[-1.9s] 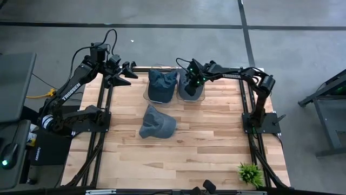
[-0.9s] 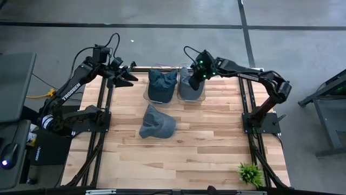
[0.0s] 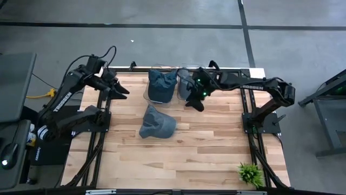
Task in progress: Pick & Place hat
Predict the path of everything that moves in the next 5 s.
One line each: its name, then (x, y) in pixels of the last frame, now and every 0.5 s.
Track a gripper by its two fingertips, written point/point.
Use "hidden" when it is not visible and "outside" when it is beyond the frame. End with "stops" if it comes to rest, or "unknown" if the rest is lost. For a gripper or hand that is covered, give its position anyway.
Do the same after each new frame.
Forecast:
robot's left gripper: (129, 94)/(127, 98) (136, 101)/(136, 107) (138, 112)/(142, 119) (137, 127)/(141, 131) (133, 130)/(139, 130) (135, 133)/(141, 132) (140, 134)/(145, 133) (141, 133)/(146, 132) (145, 132)/(150, 131) (147, 131)/(152, 130) (150, 132)/(155, 131)

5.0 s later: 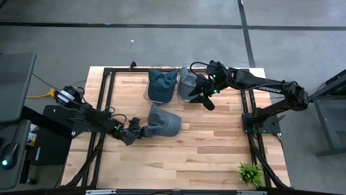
gray baseball cap: (163, 122) (163, 121) (163, 123) (163, 129) (161, 134) (155, 133) (149, 134) (148, 135) stops
robot's left gripper: (150, 132)/(155, 131) (154, 129)/(156, 129) (157, 129)/(157, 129) (157, 134)/(157, 134) (159, 134)/(159, 134) (152, 130)/(152, 130) (150, 135)/(150, 135) (148, 135)/(148, 135) stops
robot's right gripper: (189, 102)/(188, 96) (189, 102)/(188, 96) (189, 102)/(188, 97) (190, 105)/(188, 99) (188, 104)/(186, 98) (188, 103)/(185, 97) (181, 106)/(178, 100) (174, 118)/(169, 113) (164, 118)/(160, 113) (160, 118)/(156, 113) (161, 126)/(156, 121)

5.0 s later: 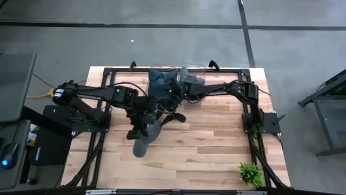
gray baseball cap: (147, 136) (149, 137) (150, 138) (150, 138) (151, 138) (154, 138) (160, 136) (165, 122) (172, 114) (180, 107) (189, 98)
robot's left gripper: (146, 136)/(146, 136) (147, 135)/(147, 135) (148, 134)/(148, 134) (147, 134)/(147, 134) (147, 134)/(146, 135) (140, 126)/(140, 135) (132, 101)/(136, 110) (132, 98)/(135, 106) (133, 101)/(135, 110) (136, 104)/(136, 113) (138, 106)/(137, 115)
robot's right gripper: (161, 126)/(156, 121) (163, 138)/(157, 134) (163, 142)/(158, 138) (160, 139)/(160, 139) (160, 138)/(159, 138) (159, 138)/(159, 138) (161, 136)/(161, 136) (165, 126)/(165, 126) (172, 117)/(172, 117) (178, 113)/(178, 113) (187, 102)/(187, 102)

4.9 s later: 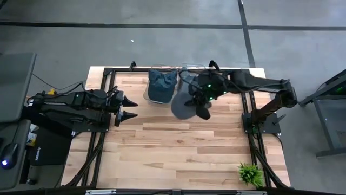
gray baseball cap: (187, 102) (194, 87) (193, 84) (191, 81) (190, 79) (190, 81) (191, 83) stops
robot's right gripper: (184, 106)/(184, 106) (193, 91)/(193, 91) (193, 82)/(193, 82) (191, 79)/(191, 79) (188, 77)/(188, 77) (187, 77)/(187, 77) (187, 82)/(187, 82) (187, 84)/(187, 84) (185, 81)/(185, 81) (183, 78)/(183, 78) (183, 79)/(182, 78)

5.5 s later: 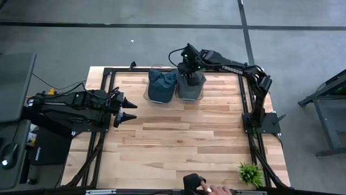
robot's right gripper: (183, 75)/(182, 69) (183, 73)/(182, 67) (184, 71)/(184, 64) (194, 74)/(195, 72) (203, 74)/(203, 74) (201, 78)/(201, 78) (197, 78)/(197, 78) (199, 75)/(199, 75) (194, 68)/(194, 68) (179, 70)/(179, 70) (178, 71)/(178, 71)

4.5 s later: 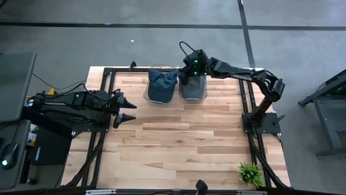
robot's left gripper: (136, 108)/(136, 118) (136, 109)/(136, 118) (135, 109)/(135, 119) (135, 110)/(135, 118) (132, 101)/(133, 110) (130, 98)/(131, 105) (137, 103)/(138, 110) (139, 107)/(139, 114) (140, 108)/(140, 117) (140, 107)/(141, 116) (139, 106)/(141, 115)
robot's right gripper: (178, 71)/(178, 71) (178, 71)/(178, 71) (188, 77)/(188, 77) (183, 68)/(183, 68) (182, 71)/(182, 71) (192, 91)/(192, 91) (209, 100)/(209, 100) (214, 103)/(214, 103) (212, 108)/(212, 108) (212, 112)/(212, 112) (212, 113)/(212, 113)

